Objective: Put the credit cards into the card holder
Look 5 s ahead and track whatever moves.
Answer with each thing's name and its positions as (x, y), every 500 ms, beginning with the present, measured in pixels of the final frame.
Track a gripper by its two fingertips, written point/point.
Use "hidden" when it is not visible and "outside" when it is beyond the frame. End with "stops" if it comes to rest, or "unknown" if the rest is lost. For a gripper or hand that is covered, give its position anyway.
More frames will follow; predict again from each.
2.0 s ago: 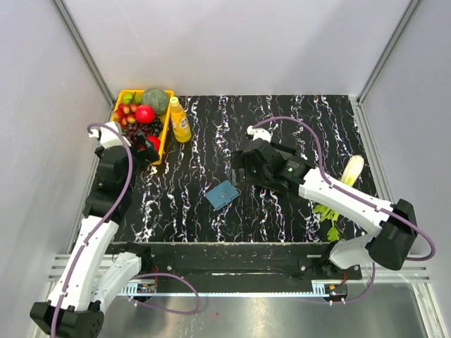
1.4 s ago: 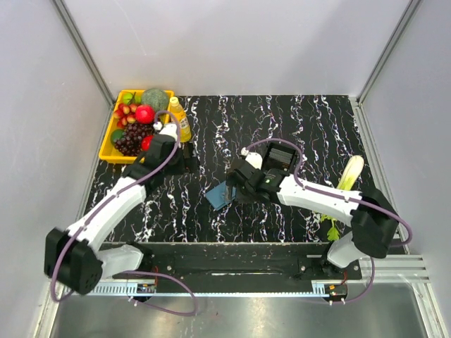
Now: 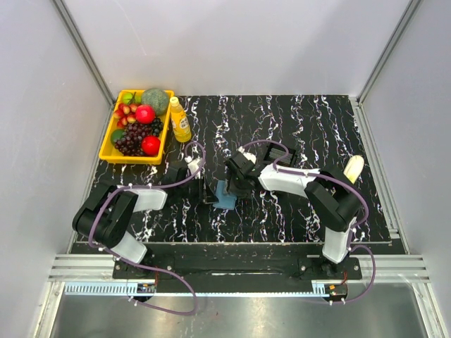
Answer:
blue card holder: (225, 195) (223, 194) (222, 193) (219, 190) (215, 187) (214, 186) (214, 185) (215, 184) (217, 184) (218, 188) (219, 194)
left gripper: (214, 204)/(218, 200) (216, 202)/(222, 199) (214, 202)/(219, 199) (212, 198)/(215, 193) (211, 194)/(212, 187) (211, 193)/(211, 187) (211, 193)/(211, 187) (213, 192)/(214, 186) (214, 192)/(215, 186) (215, 195)/(217, 190) (220, 200)/(223, 195)
right gripper: (231, 196)/(225, 192) (232, 194)/(227, 191) (230, 194)/(225, 192) (227, 191)/(222, 188) (223, 187)/(220, 184) (220, 189)/(216, 185) (220, 190)/(217, 187) (221, 189)/(218, 186) (222, 188)/(220, 185) (230, 187)/(227, 183) (238, 191)/(236, 188)

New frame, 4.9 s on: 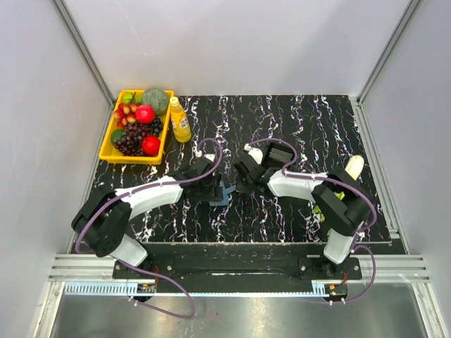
blue card holder: (219, 194) (221, 197) (224, 199) (226, 199) (229, 200) (230, 199) (226, 198) (221, 196) (216, 197) (214, 189) (214, 186)
left gripper: (219, 201)/(223, 196) (224, 191)/(228, 187) (226, 190)/(230, 187) (225, 196)/(230, 193) (225, 201)/(230, 198) (222, 202)/(228, 199) (216, 204)/(222, 200) (209, 206)/(215, 201) (203, 211)/(210, 206) (206, 219)/(214, 213) (191, 182)/(196, 171)
right gripper: (237, 191)/(235, 187) (242, 193)/(239, 190) (245, 195)/(242, 192) (246, 196)/(244, 193) (248, 198)/(245, 194) (250, 200)/(247, 195) (249, 195)/(246, 191) (247, 189)/(244, 185) (236, 180)/(233, 176) (222, 167)/(218, 163) (233, 156)/(230, 145)

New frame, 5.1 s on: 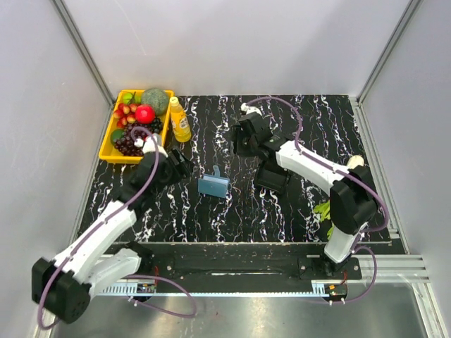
blue card holder: (214, 186) (214, 186) (212, 188) (213, 193) (216, 196) (218, 193) (218, 194) (217, 194) stops
left gripper: (189, 176)/(194, 165) (187, 176)/(189, 165) (186, 173)/(192, 168) (195, 183)/(203, 179) (200, 195)/(208, 192) (207, 210)/(214, 204) (198, 203)/(206, 195) (169, 195)/(176, 187) (167, 196)/(175, 188) (166, 196)/(174, 188) (178, 195)/(187, 187)
right gripper: (235, 154)/(233, 142) (226, 177)/(219, 174) (221, 190)/(213, 191) (226, 202)/(220, 196) (228, 190)/(221, 188) (223, 169)/(217, 164) (227, 159)/(221, 149) (210, 179)/(198, 178) (212, 188)/(198, 190) (221, 194)/(208, 194) (228, 194)/(218, 192)

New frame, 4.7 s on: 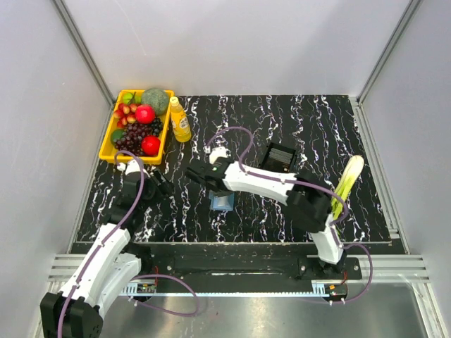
blue card holder: (222, 199) (218, 195) (215, 192) (214, 191) (213, 192) stops
left gripper: (166, 196)/(174, 188) (186, 194)/(195, 186) (206, 191)/(217, 184) (208, 191)/(216, 186) (202, 192)/(208, 186) (202, 195)/(208, 190) (208, 192)/(216, 187) (214, 192)/(224, 186) (213, 194)/(221, 190) (214, 193)/(222, 189) (213, 186)/(221, 182)
right gripper: (227, 195)/(215, 194) (229, 194)/(221, 191) (231, 192)/(227, 188) (233, 192)/(230, 188) (234, 195)/(230, 191) (233, 195)/(230, 192) (233, 196)/(229, 192) (233, 195)/(230, 191) (234, 194)/(230, 190) (231, 196)/(227, 193) (231, 194)/(227, 191)

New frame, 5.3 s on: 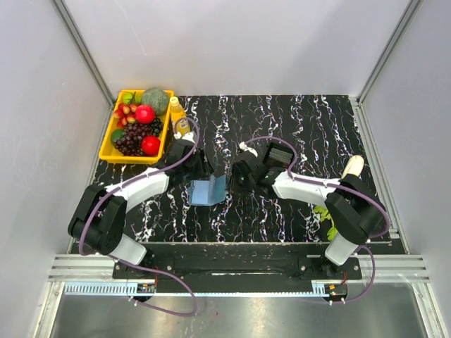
blue card holder: (208, 191) (205, 191) (202, 190) (211, 186) (221, 187) stops
left gripper: (206, 176)/(214, 171) (207, 172)/(214, 168) (204, 171)/(210, 168) (198, 187)/(205, 183) (216, 206)/(224, 202) (215, 200)/(225, 195) (206, 185)/(216, 180) (196, 169)/(207, 164) stops
right gripper: (232, 191)/(228, 187) (231, 207)/(228, 200) (217, 205)/(214, 197) (228, 190)/(225, 187) (230, 170)/(225, 167) (232, 162)/(223, 159) (257, 162)/(248, 162) (283, 163)/(274, 165) (283, 164)/(275, 168) (281, 167)/(273, 172) (280, 168)/(274, 171)

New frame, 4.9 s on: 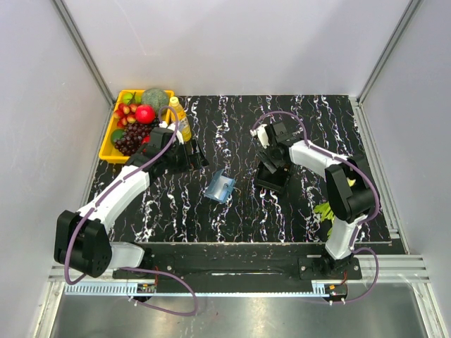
black card tray: (276, 168) (276, 167) (276, 166) (277, 162) (280, 158) stops
dark credit card: hidden hidden hidden hidden hidden (280, 158) (272, 157) (253, 164) (254, 170) (256, 177) (256, 180)
right gripper: (280, 168)/(273, 172) (279, 167)/(275, 169) (278, 166)/(276, 167) (279, 163)/(276, 164) (280, 161)/(278, 162) (279, 156)/(276, 158) (274, 155)/(272, 155) (259, 164)/(256, 163) (258, 171)/(256, 170) (259, 178)/(256, 176) (259, 181)/(256, 180)

